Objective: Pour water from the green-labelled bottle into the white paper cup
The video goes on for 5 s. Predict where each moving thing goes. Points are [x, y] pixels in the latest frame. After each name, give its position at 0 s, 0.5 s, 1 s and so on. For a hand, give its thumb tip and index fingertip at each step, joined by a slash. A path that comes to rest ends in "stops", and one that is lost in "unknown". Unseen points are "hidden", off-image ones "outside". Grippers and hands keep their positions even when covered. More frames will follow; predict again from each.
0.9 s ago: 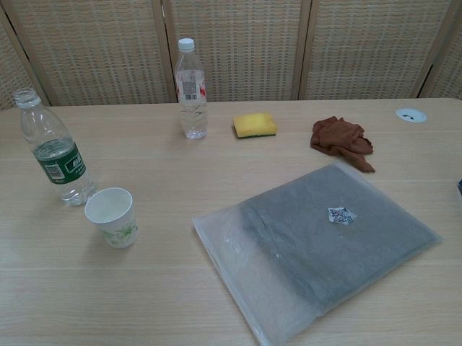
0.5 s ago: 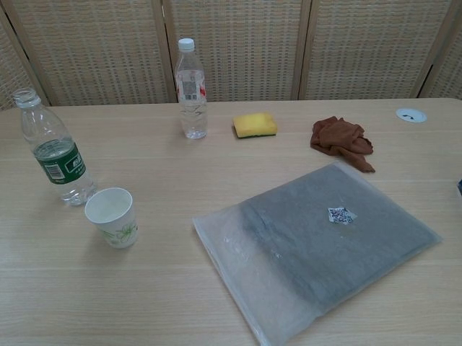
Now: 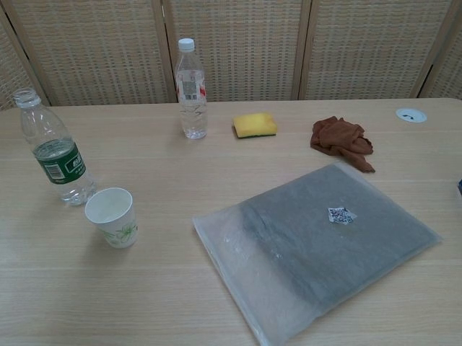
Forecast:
green-labelled water bottle: [56, 150] [56, 150] [57, 150] [58, 150] [58, 149] [51, 137] [35, 124] [28, 135] [30, 154] [37, 167] [48, 172]
left robot hand: outside outside [49, 167]/[38, 113] [76, 170]/[71, 124] [81, 156]/[84, 136] [74, 140]/[77, 130] [61, 140]/[67, 127] [46, 160]/[49, 129] [40, 182]/[45, 145] [41, 192]/[49, 158] [46, 194]/[57, 163]

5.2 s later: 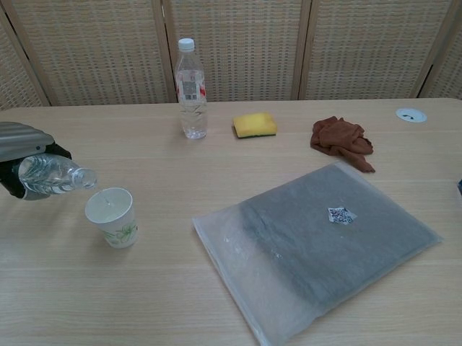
green-labelled water bottle: [53, 174] [45, 170] [42, 169] [40, 159] [26, 137] [38, 124] [52, 133] [59, 147] [60, 158] [55, 161] [51, 160]
left robot hand: [49, 195]/[61, 164] [41, 190]/[54, 159] [38, 189]/[51, 156] [42, 183]/[49, 148] [43, 160]/[52, 141] [64, 135]/[69, 124] [80, 137]/[81, 126] [85, 149]/[87, 135] [84, 161]/[83, 138] [77, 169]/[63, 128] [44, 166]/[29, 114]

